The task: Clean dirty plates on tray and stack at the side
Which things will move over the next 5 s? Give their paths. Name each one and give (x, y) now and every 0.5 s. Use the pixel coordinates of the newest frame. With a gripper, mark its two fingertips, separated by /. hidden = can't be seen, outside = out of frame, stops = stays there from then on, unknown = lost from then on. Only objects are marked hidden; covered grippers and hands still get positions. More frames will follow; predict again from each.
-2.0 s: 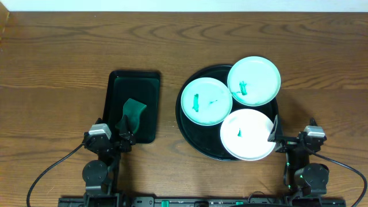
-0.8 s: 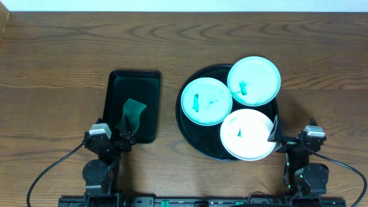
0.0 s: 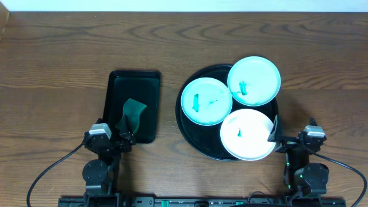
robot's left gripper: (101, 119)/(125, 116) (101, 119)/(125, 116) (101, 119)/(125, 116) (101, 119)/(125, 116) (103, 123)/(127, 121) (99, 97)/(124, 95) (111, 103)/(135, 101) (101, 108)/(126, 103) (88, 114)/(112, 106) (87, 109)/(111, 101) (90, 111)/(113, 103)
robot's right gripper: (279, 115)/(310, 119) (279, 115)/(310, 119) (279, 115)/(310, 119) (278, 115)/(309, 119) (266, 119)/(295, 118) (263, 96)/(293, 97) (251, 87)/(277, 88) (224, 86)/(236, 86) (219, 108)/(228, 108) (227, 104)/(237, 103) (227, 106)/(232, 107)

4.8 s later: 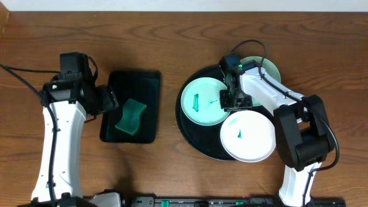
green sponge: (131, 117) (131, 117) (131, 117) (131, 117) (131, 117) (128, 113) (128, 113) (126, 114) (130, 105) (158, 99) (183, 97)
mint green plate: (206, 101) (205, 102) (204, 103) (202, 102) (201, 102) stops
mint green plate: (254, 81) (254, 81) (252, 79) (250, 78) (249, 77) stops
robot's left gripper: (88, 110)/(112, 101) (91, 112)/(114, 104) (97, 124)/(118, 118) (108, 121)/(127, 119) (121, 121)/(139, 122) (122, 112)/(134, 112) (119, 110)/(136, 110) (127, 110)/(128, 111) (120, 96)/(122, 95) (162, 91)/(163, 90) (180, 91)/(181, 91)
robot's right gripper: (228, 109)/(236, 109) (226, 102)/(230, 102) (227, 100)/(227, 100) (226, 99)/(226, 99) (224, 99)/(225, 99) stops

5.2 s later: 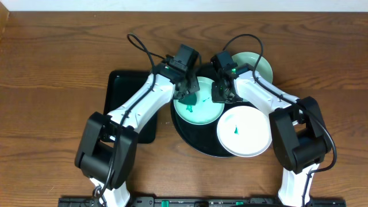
green sponge: (188, 95) (188, 100) (194, 103) (201, 101) (208, 99) (200, 97) (191, 109) (194, 97) (192, 107) (191, 99) (188, 108)
mint green plate: (247, 76) (247, 76) (247, 76) (246, 76) (246, 76) (244, 76) (242, 75) stops
robot's left gripper: (187, 87)/(188, 87) (185, 97)/(186, 97) (196, 98)/(198, 98) (190, 100)/(192, 100) (213, 95)/(214, 95) (180, 92)/(182, 92) (198, 107)/(199, 106) (178, 83)/(179, 82) (203, 103)/(204, 103) (181, 90)/(182, 90) (194, 104)/(195, 104)

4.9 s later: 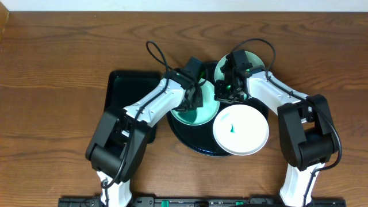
green sponge: (189, 109) (185, 104) (181, 100) (175, 94) (157, 83) (149, 78) (149, 79) (149, 79) (149, 81) stops
mint green plate: (194, 102) (194, 101) (194, 101) (194, 100) (196, 102) (200, 95) (203, 88) (203, 87) (212, 90) (254, 81) (308, 92)
robot's left gripper: (192, 105)/(193, 105) (205, 96)/(206, 96) (198, 92)/(199, 92) (169, 90)/(170, 90) (145, 67)/(147, 66) (146, 68)/(147, 68) (146, 69)/(148, 69) (146, 70)/(148, 69) (146, 71)/(148, 71) stops
robot's right gripper: (217, 98)/(217, 98) (217, 99)/(217, 99) (217, 99)/(217, 99) (217, 99)/(217, 99) (218, 100)/(218, 100) (231, 83)/(231, 83) (222, 81)/(222, 81) (223, 83)/(223, 83) (230, 90)/(230, 90) (288, 87)/(288, 87) (332, 108)/(332, 108)

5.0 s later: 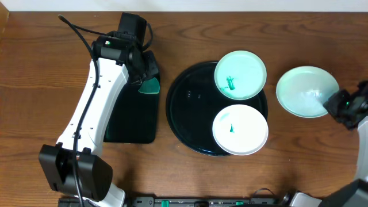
green sponge: (149, 83) (149, 84) (149, 84) (149, 84) (149, 84) (149, 84) (149, 84) (149, 84) (148, 85) (160, 98) (177, 108)
mint green plate: (308, 92) (301, 99) stops
white plate: (240, 129) (240, 129) (240, 129) (240, 129) (240, 129) (240, 129) (240, 129) (231, 131) (209, 119) (203, 115) (203, 114)
robot's left gripper: (146, 73)/(147, 73) (146, 75)/(147, 74) (146, 75)/(147, 74) (146, 75)/(147, 74) (145, 75)/(147, 75) (145, 75)/(147, 75) (145, 75)/(147, 75) (145, 75)/(147, 75) (145, 77)/(147, 76) (149, 85)/(150, 84) (179, 104)/(180, 104)
robot's right gripper: (332, 108)/(332, 108) (319, 117)/(320, 118) (313, 96)/(325, 106) (268, 115)/(281, 119) (258, 136)/(258, 136) (261, 120)/(267, 121) (265, 134)/(269, 135) (260, 134)/(260, 134) (230, 114)/(230, 114) (229, 116)/(229, 116) (227, 116)/(227, 116)

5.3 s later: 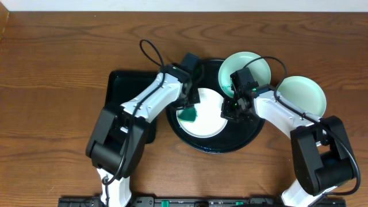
green sponge: (187, 110) (198, 109) (193, 112) (200, 113) (197, 108) (191, 108) (202, 116) (203, 111) (201, 108) (204, 106) (176, 99)
robot's left gripper: (188, 105)/(190, 104) (200, 104)/(201, 104) (194, 107)/(196, 106) (201, 111)/(202, 110) (208, 97)/(209, 96) (181, 108)/(183, 108) (209, 115)/(211, 115) (199, 102)/(201, 102) (193, 113)/(194, 112) (201, 100)/(202, 100) (175, 94)/(177, 94)

